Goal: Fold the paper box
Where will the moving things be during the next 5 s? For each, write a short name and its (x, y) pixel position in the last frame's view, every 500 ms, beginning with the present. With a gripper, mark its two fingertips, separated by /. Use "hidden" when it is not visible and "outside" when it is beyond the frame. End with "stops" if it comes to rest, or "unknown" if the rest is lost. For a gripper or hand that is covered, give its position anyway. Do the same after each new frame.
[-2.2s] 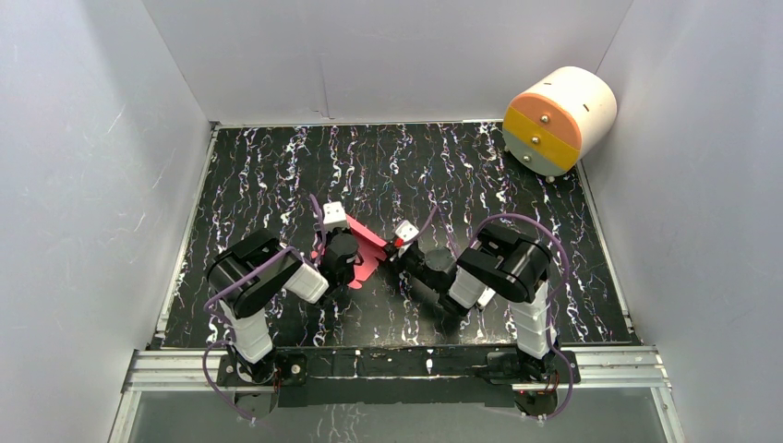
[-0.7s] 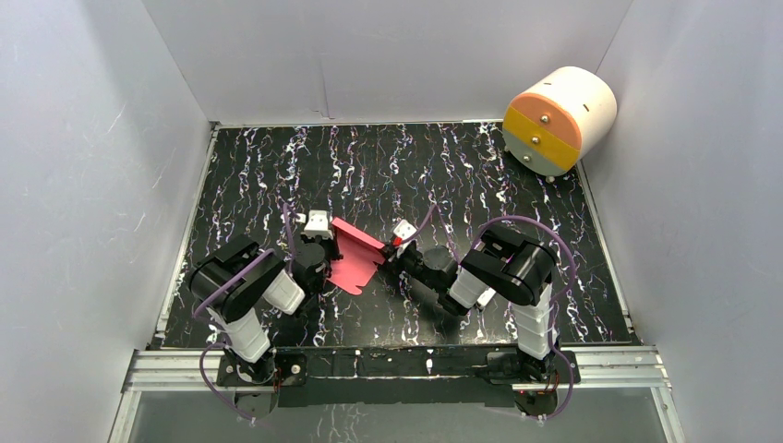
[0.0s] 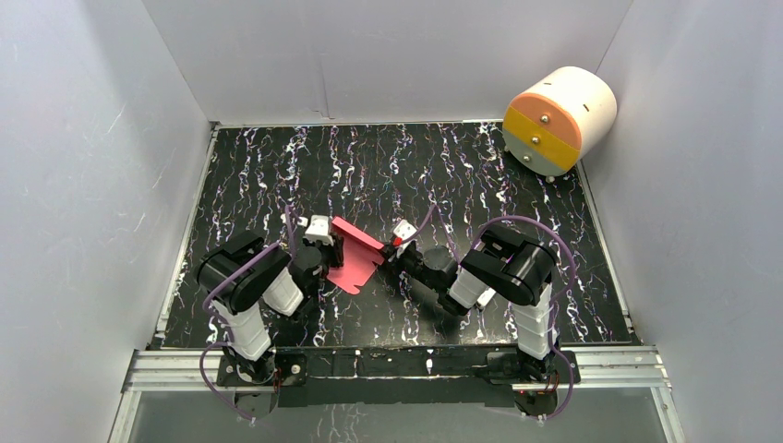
robot's left gripper: (335, 234)/(342, 235) (331, 227)/(338, 228) (336, 223)/(339, 223) (335, 221)/(338, 222) (334, 221)/(337, 221) (325, 222)/(336, 222) (311, 228)/(329, 226) (325, 245)/(343, 241) (355, 251)/(368, 243) (366, 246)/(375, 239) (376, 244)/(381, 239)
robot's right gripper: (375, 243)/(375, 243) (375, 243)/(375, 243) (374, 244)/(374, 244) (375, 243)/(375, 243) (375, 242)/(375, 242) (375, 244)/(378, 240) (373, 246)/(385, 233) (385, 255)/(399, 239) (398, 256)/(413, 244) (389, 255)/(403, 244) (386, 255)/(393, 249)

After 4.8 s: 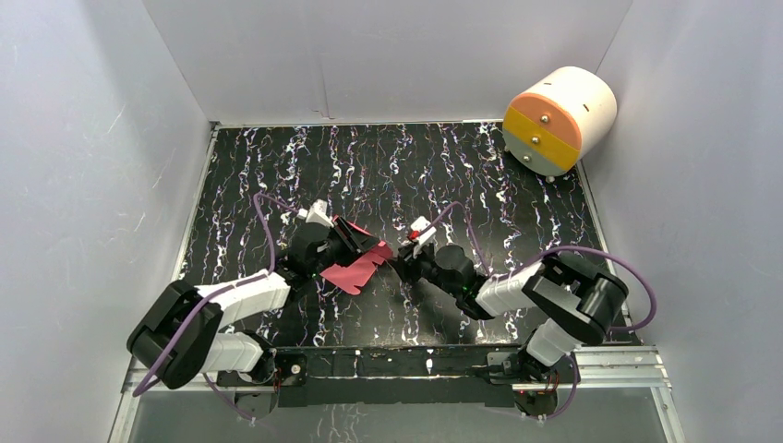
pink paper box: (356, 255) (357, 253) (357, 252) (357, 253) (357, 254) (350, 260) (345, 259) (343, 258) (343, 257) (339, 256) (334, 256)
robot's left gripper: (371, 244)/(378, 239) (379, 243)/(382, 240) (379, 244)/(380, 244) (371, 246)/(373, 246) (366, 245)/(371, 246) (353, 253)/(367, 258) (355, 266)/(377, 276) (362, 257)/(384, 267) (362, 254)/(376, 259) (363, 255)/(369, 257) (361, 259)/(366, 260)

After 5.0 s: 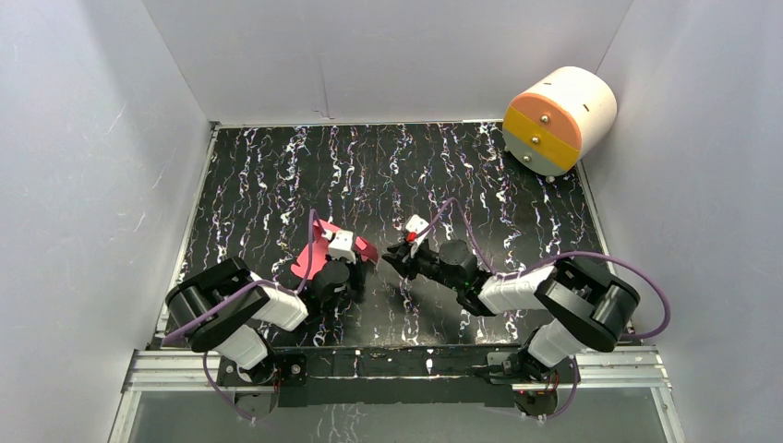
pink paper box: (334, 256) (334, 256) (334, 256) (334, 256) (334, 256) (334, 257) (342, 257) (362, 256) (366, 260) (363, 264) (359, 269)
robot's left gripper: (360, 259)/(366, 260) (343, 245)/(362, 247) (306, 226)/(330, 217) (290, 226)/(309, 212) (306, 220)/(322, 208) (316, 223)/(329, 213) (320, 226)/(330, 217) (330, 239)/(340, 232) (334, 245)/(345, 239) (326, 248)/(345, 239) (330, 239)/(351, 232)
robot's right gripper: (383, 253)/(388, 247) (380, 254)/(390, 239) (372, 256)/(382, 244) (369, 248)/(379, 238) (364, 243)/(372, 234) (365, 242)/(369, 239) (368, 237)/(369, 236) (377, 225)/(377, 225) (378, 228)/(379, 227) (373, 233)/(374, 233) (370, 236)/(370, 236)

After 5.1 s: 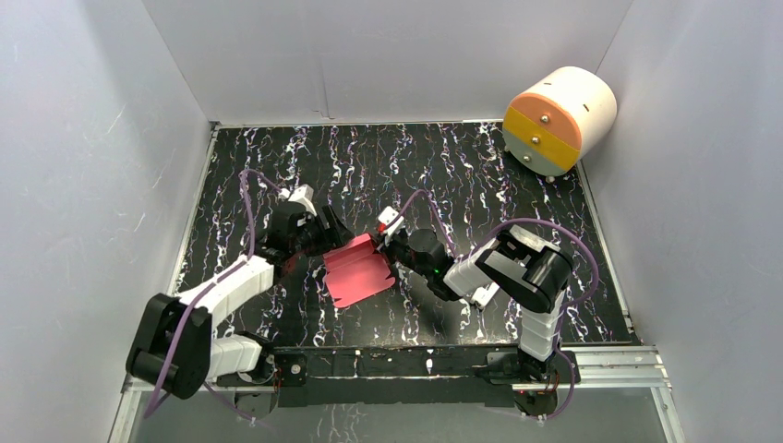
robot's left gripper: (332, 241)/(353, 234) (347, 242)/(365, 238) (351, 240)/(364, 237) (350, 238)/(364, 236) (351, 238)/(364, 235) (351, 238)/(364, 236) (353, 239)/(366, 236) (356, 240)/(368, 237) (360, 239)/(370, 237) stops
robot's right gripper: (370, 236)/(370, 236) (369, 237)/(370, 236) (370, 241)/(373, 238) (374, 249)/(380, 239) (388, 230)/(394, 217) (384, 247)/(387, 236) (375, 253)/(376, 243) (370, 252)/(371, 245) (367, 250)/(368, 244) (365, 247)/(365, 243) (365, 243)/(366, 241)

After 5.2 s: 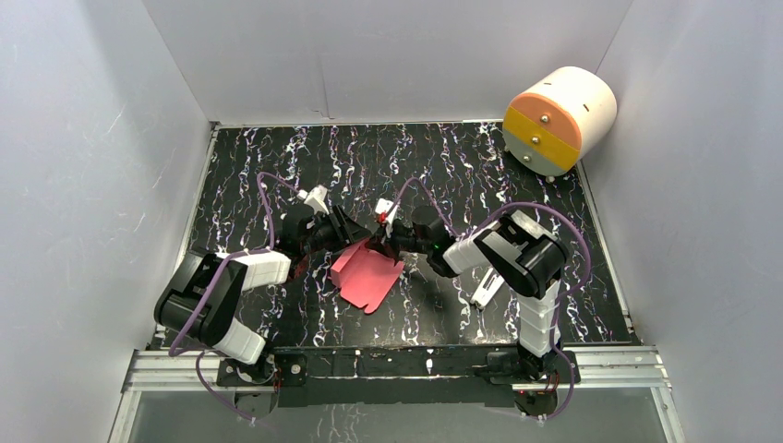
pink paper box: (366, 274) (367, 274) (368, 273) (369, 271) (372, 263) (375, 259) (379, 255) (379, 255) (379, 255) (382, 253) (389, 250)
robot's left gripper: (362, 237)/(371, 233) (360, 238)/(369, 233) (361, 238)/(370, 234) (360, 237)/(368, 233) (355, 242)/(364, 236) (359, 251)/(369, 245) (352, 243)/(369, 236) (346, 233)/(367, 228) (354, 235)/(374, 232) (360, 239)/(371, 237) (363, 242)/(370, 239)
robot's right gripper: (365, 242)/(366, 240) (364, 241)/(364, 240) (361, 243)/(362, 239) (362, 239)/(363, 237) (366, 231)/(367, 230) (375, 223)/(376, 222) (371, 227)/(376, 223) (376, 227)/(391, 213) (405, 228)/(434, 213) (410, 237)/(439, 227) (398, 232)/(427, 227)

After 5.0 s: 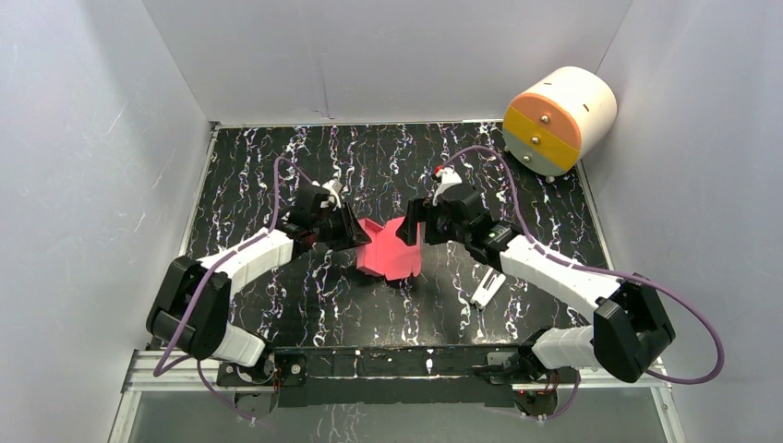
pink paper box: (389, 250) (390, 247) (390, 237) (390, 229) (385, 249) stops
robot's left gripper: (363, 243)/(370, 240) (366, 244)/(372, 240) (360, 248)/(374, 239) (313, 228)/(340, 222) (286, 227)/(317, 225) (294, 226)/(324, 227) (316, 216)/(341, 221) (337, 215)/(353, 220) (347, 220)/(360, 226) (353, 224)/(358, 226) (354, 224)/(356, 225)
robot's right gripper: (398, 231)/(426, 227) (405, 243)/(422, 241) (408, 232)/(408, 232) (403, 217)/(403, 217) (390, 232)/(390, 232) (378, 238)/(383, 214) (407, 227)/(422, 203) (407, 230)/(417, 215) (406, 232)/(412, 222) stops

